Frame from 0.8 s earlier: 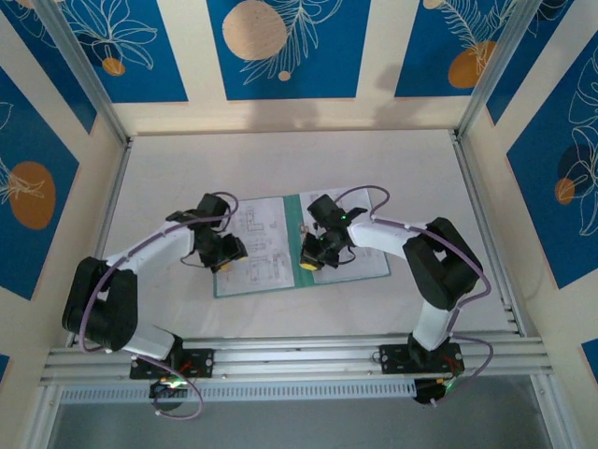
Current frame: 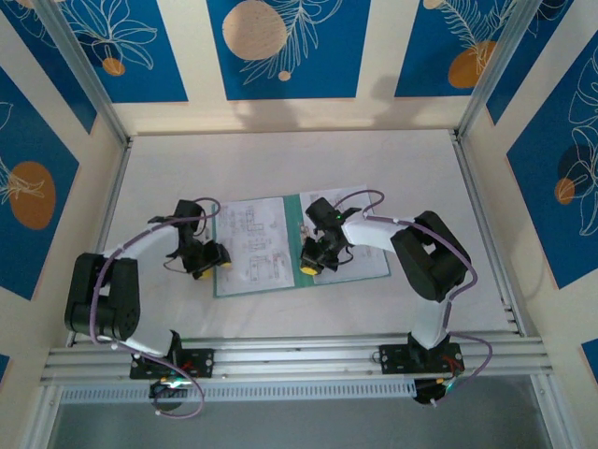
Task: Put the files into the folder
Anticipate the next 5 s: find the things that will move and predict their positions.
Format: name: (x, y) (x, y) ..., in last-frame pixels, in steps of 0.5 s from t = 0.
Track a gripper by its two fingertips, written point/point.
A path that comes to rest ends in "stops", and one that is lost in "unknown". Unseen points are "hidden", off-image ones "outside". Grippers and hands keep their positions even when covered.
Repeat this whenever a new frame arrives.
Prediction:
green folder with printed sheets: (299, 242) (299, 242) (299, 242) (299, 242) (300, 240) (300, 238) (307, 236) (312, 233) (322, 232) (340, 234) (344, 237)
robot's left gripper: (212, 273)/(226, 265) (213, 269)/(228, 263) (212, 270)/(228, 266) (213, 270)/(229, 267) (214, 268)/(229, 265) (216, 249)/(230, 245) (232, 236)/(242, 231) (243, 224)/(250, 219) (273, 222)/(280, 217) (307, 221)/(312, 219) (326, 226)/(334, 224)
robot's right gripper: (305, 271)/(306, 271) (305, 271)/(306, 271) (305, 271)/(306, 271) (305, 271)/(305, 272) (305, 272)/(306, 272) (305, 272)/(306, 272) (305, 272)/(306, 272) (304, 272)/(305, 273) (305, 272)/(306, 272) (334, 242)/(337, 245) (393, 258)/(396, 262)

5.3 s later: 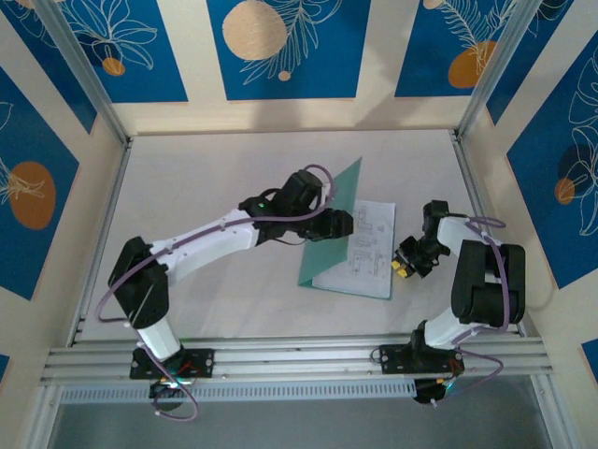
robot's left gripper: (340, 233)/(353, 231) (366, 249)/(388, 246) (342, 224)/(366, 215) (270, 215)/(299, 208) (206, 241)/(242, 236) (159, 255)/(198, 248) (151, 246)/(186, 241) (171, 221)/(205, 221) (169, 212)/(202, 211) stops
robot's right gripper: (396, 267)/(399, 271) (418, 240)/(428, 252) (407, 204)/(434, 228) (393, 225)/(425, 232) (387, 215)/(418, 218) (384, 206)/(414, 208) stops

